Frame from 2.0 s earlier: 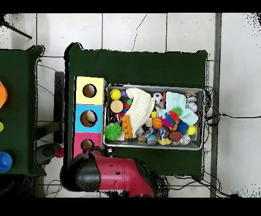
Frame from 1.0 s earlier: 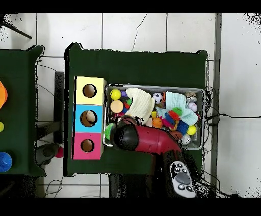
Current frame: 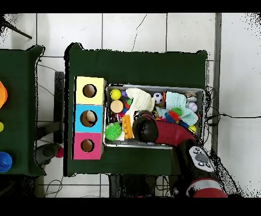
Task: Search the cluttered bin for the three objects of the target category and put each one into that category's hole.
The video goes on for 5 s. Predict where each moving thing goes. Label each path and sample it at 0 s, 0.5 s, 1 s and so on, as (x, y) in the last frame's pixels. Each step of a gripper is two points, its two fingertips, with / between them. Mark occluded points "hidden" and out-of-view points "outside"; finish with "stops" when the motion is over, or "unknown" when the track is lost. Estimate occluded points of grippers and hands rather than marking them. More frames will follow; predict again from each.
cream knitted cloth: (139, 109) (140, 110) (140, 111) (140, 111) (142, 112) (147, 116) (147, 124) (145, 132) (138, 135) (129, 136) (120, 136)
robot gripper: (135, 113)/(147, 117) (134, 113)/(146, 116) (138, 114)/(142, 115) (139, 114)/(142, 115) (144, 118)/(147, 119) (150, 124)/(153, 126) (151, 130)/(153, 133) (147, 133)/(147, 137) (140, 136)/(140, 139) (131, 137)/(130, 140) (124, 136)/(123, 140)

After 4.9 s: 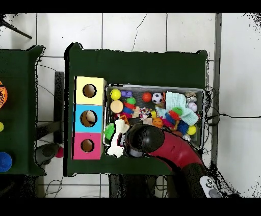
cream knitted cloth: (120, 137) (123, 132) (125, 129) (127, 128) stops
robot gripper: (124, 137)/(123, 141) (125, 132)/(124, 135) (124, 128)/(124, 132) (126, 124)/(125, 135) (131, 119)/(128, 131) (139, 114)/(132, 125) (145, 109)/(136, 117) (146, 109)/(136, 116) (149, 111)/(138, 117) (151, 110)/(141, 116) (155, 109)/(144, 115)

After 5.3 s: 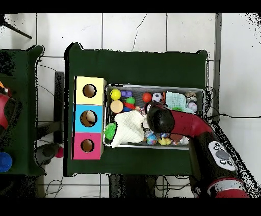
robot gripper: (157, 109)/(146, 115) (153, 108)/(143, 115) (148, 110)/(138, 116) (145, 112)/(135, 117) (144, 113)/(134, 118) (144, 113)/(134, 118) (146, 112)/(135, 117) (148, 111)/(137, 116) (149, 111)/(138, 115) (150, 112)/(139, 116) (151, 113)/(141, 116)

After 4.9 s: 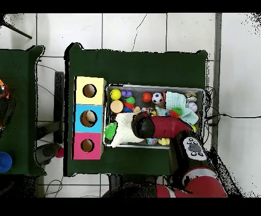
multicoloured wrapped candy: (148, 112) (149, 112) (149, 110) hidden hidden hidden hidden hidden hidden hidden (120, 100)
robot gripper: (151, 113)/(140, 116) (153, 112)/(143, 114) (151, 111)/(146, 112) (153, 111)/(149, 112) (154, 110)/(150, 112) (153, 108)/(150, 112) (149, 106)/(147, 110) (145, 104)/(143, 109) (141, 104)/(140, 109) (133, 103)/(132, 108) (123, 97)/(121, 101)

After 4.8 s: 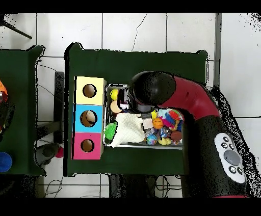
multicoloured wrapped candy: (124, 106) (116, 94) (114, 86) (113, 83) hidden hidden hidden hidden hidden hidden hidden
robot gripper: (127, 102)/(126, 107) (118, 91)/(117, 96) (116, 83)/(115, 88) (115, 80)/(114, 85) (116, 75)/(115, 80) (110, 73)/(110, 78) (103, 75)/(102, 79) (100, 75)/(100, 80) (103, 74)/(102, 79) (106, 76)/(106, 80) (105, 77)/(105, 81)

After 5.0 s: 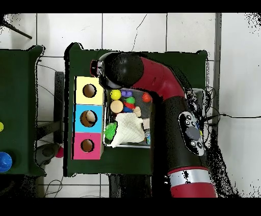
robot gripper: (105, 77)/(104, 82) (100, 76)/(100, 81) (98, 81)/(98, 86) (100, 82)/(100, 87) (97, 85)/(96, 90) (93, 88)/(92, 93) (89, 90)/(88, 95) (88, 90)/(88, 95) (89, 89)/(88, 94) (91, 86)/(89, 95) (91, 83)/(89, 95)

